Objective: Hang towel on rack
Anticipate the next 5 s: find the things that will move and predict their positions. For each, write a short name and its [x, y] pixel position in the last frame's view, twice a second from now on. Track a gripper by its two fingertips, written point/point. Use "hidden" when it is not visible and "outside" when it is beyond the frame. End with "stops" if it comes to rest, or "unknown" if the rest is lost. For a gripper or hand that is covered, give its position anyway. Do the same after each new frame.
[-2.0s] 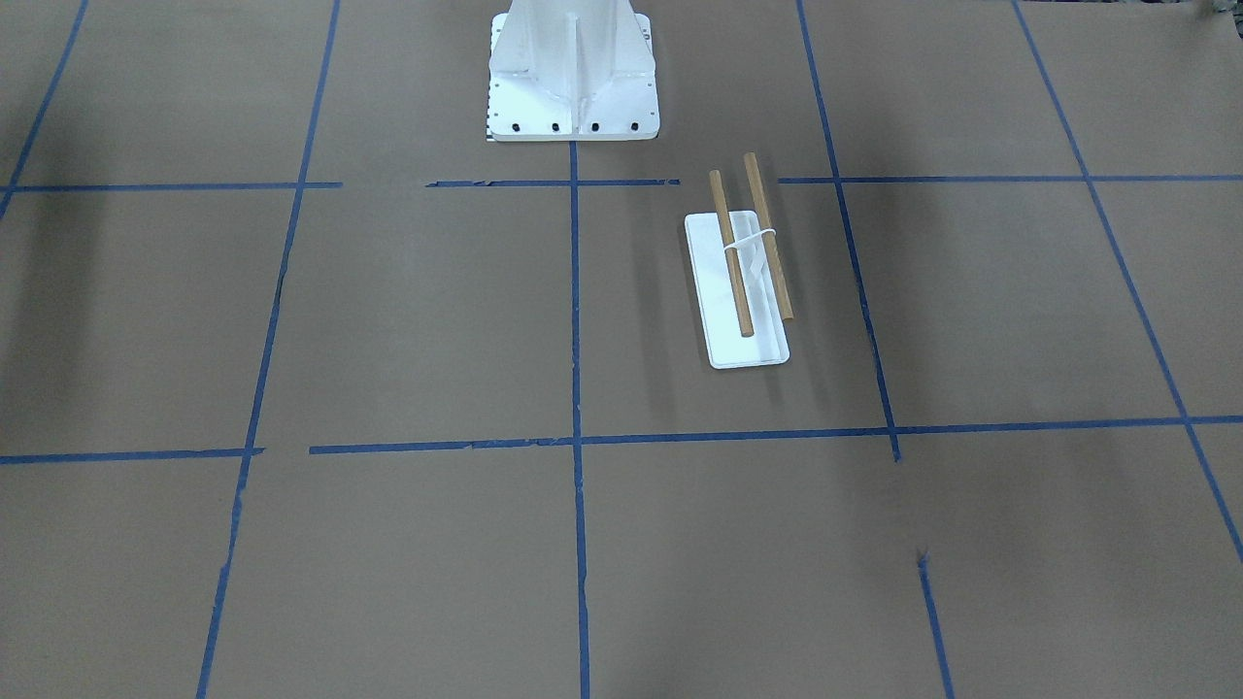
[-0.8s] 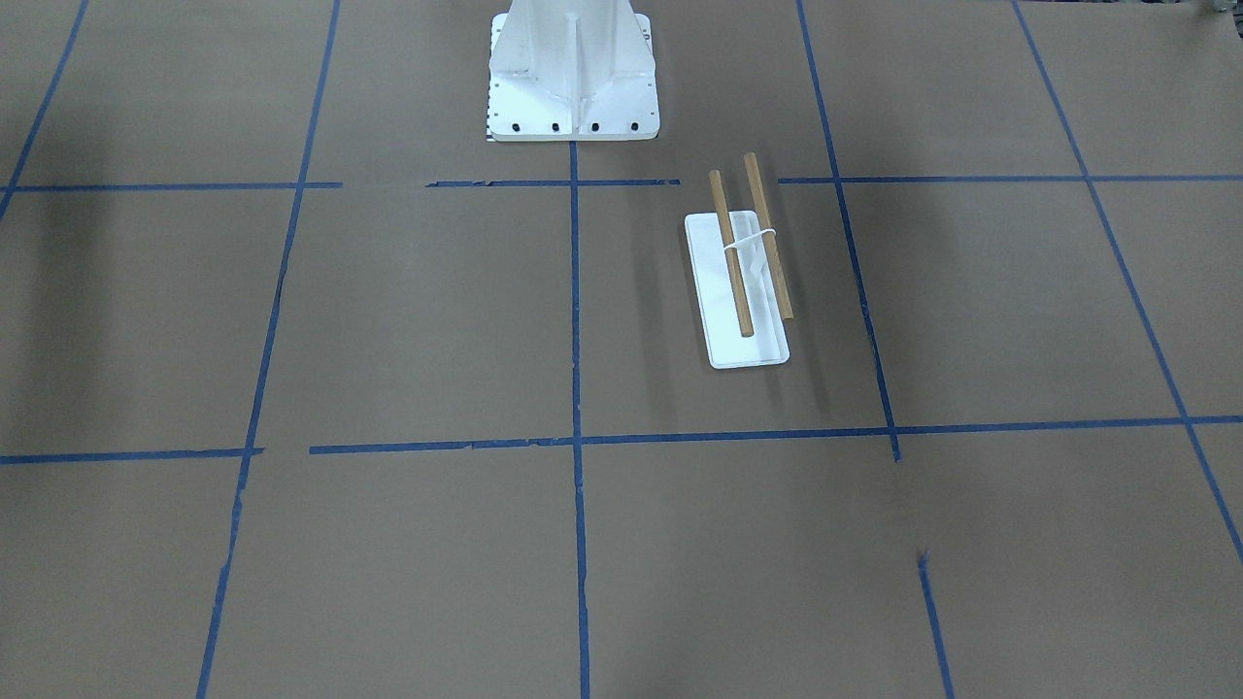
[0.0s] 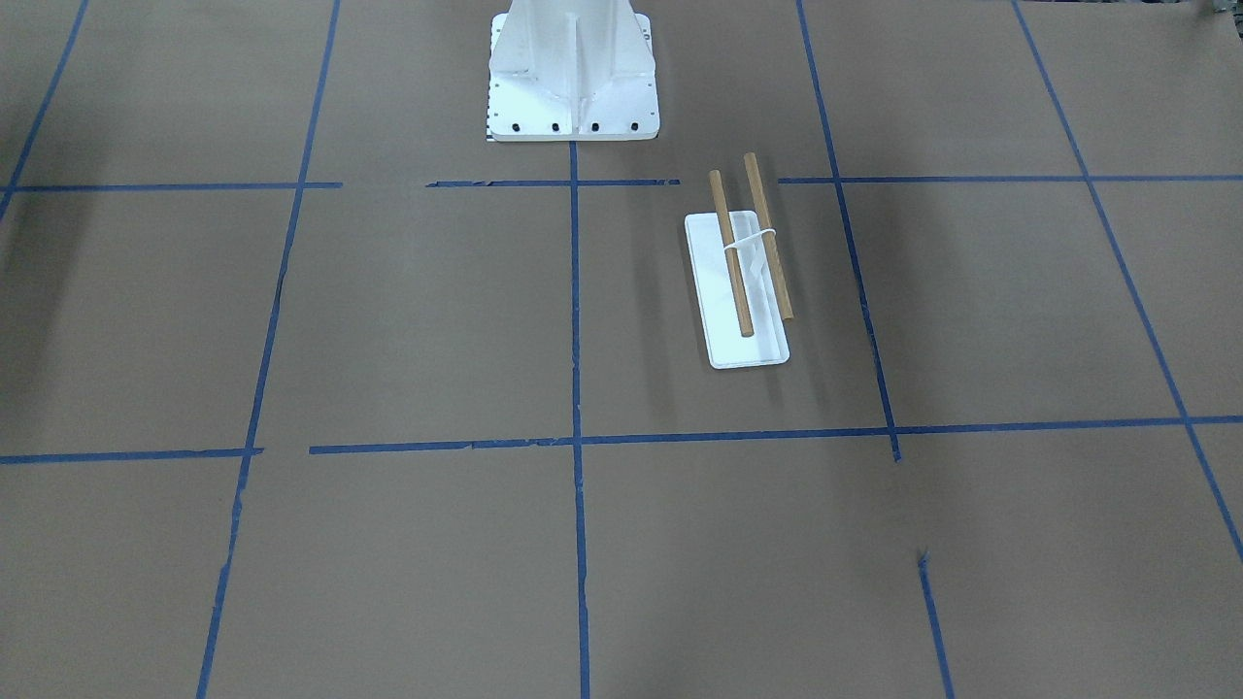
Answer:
purple towel: hidden hidden hidden hidden hidden hidden hidden hidden hidden [274, 370] [387, 330]
robot's left gripper: outside outside outside outside outside outside outside outside outside [1140, 338]/[1061, 310] [868, 329]/[813, 323]
robot's right gripper: outside outside outside outside outside outside outside outside outside [264, 288]/[262, 291] [444, 228]/[442, 231]

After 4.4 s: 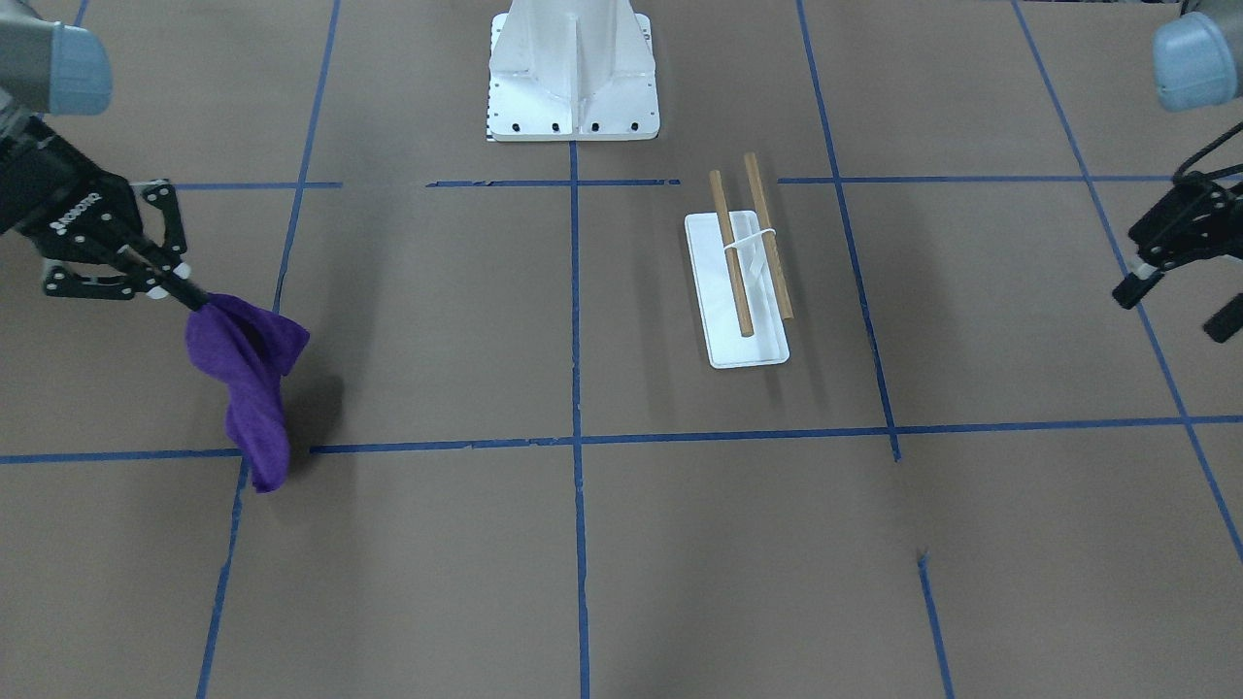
purple towel: [249, 379] [361, 339] [474, 299] [567, 265] [564, 262] [562, 258] [561, 255] [598, 265] [634, 276] [671, 284] [709, 286]
robot's left gripper: [1211, 338]/[1121, 306] [911, 334]/[856, 325] [771, 312]/[718, 324] [688, 284]/[648, 304] [634, 249]/[593, 268] [609, 237]/[576, 251] [598, 253]/[597, 253] [598, 252]/[597, 253] [636, 241]/[635, 241] [759, 253]/[758, 253] [882, 289]/[880, 289]
robot's right gripper: [205, 301]/[202, 303] [415, 240]/[413, 243] [510, 190]/[508, 193] [547, 157]/[545, 160] [553, 143]/[551, 146] [553, 140]/[551, 143] [551, 142]/[550, 145] [547, 144]/[544, 149] [498, 134]/[449, 190] [368, 230]/[290, 278] [157, 288]/[65, 333]

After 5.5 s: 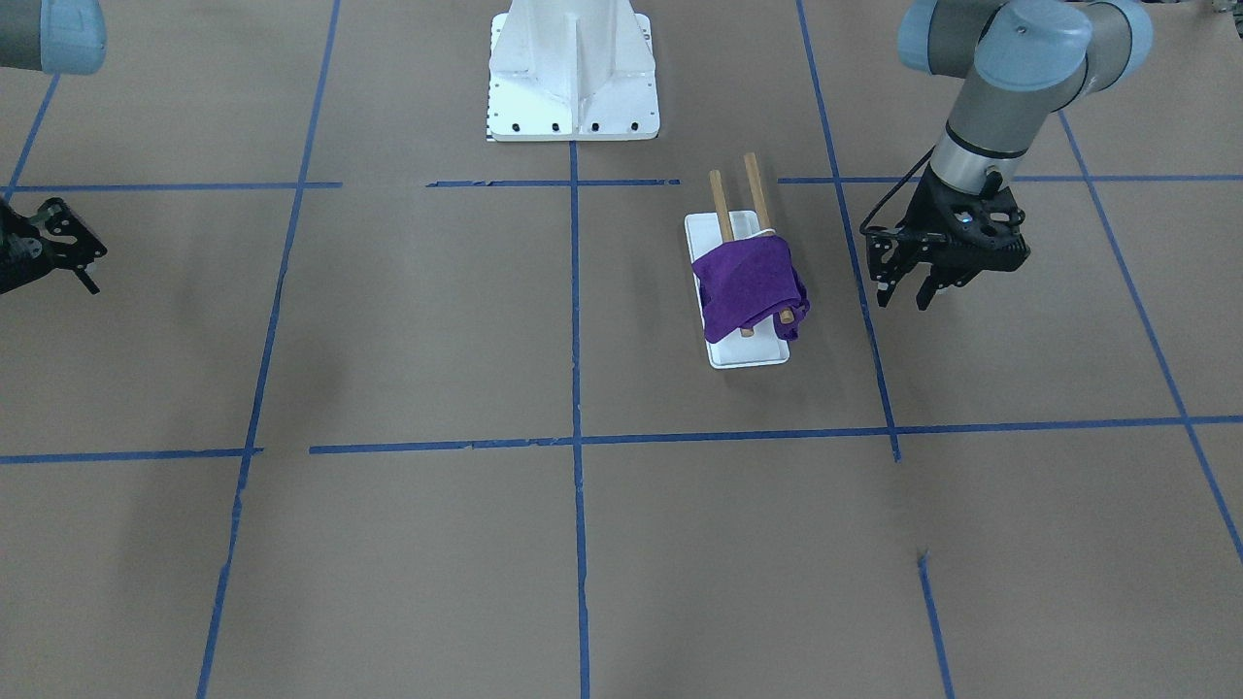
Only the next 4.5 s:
robot's left gripper: [918, 306]/[885, 303] [1069, 314]/[987, 295] outside/[1205, 283] outside outside outside outside stops
robot's right gripper: [90, 289]/outside outside outside stops

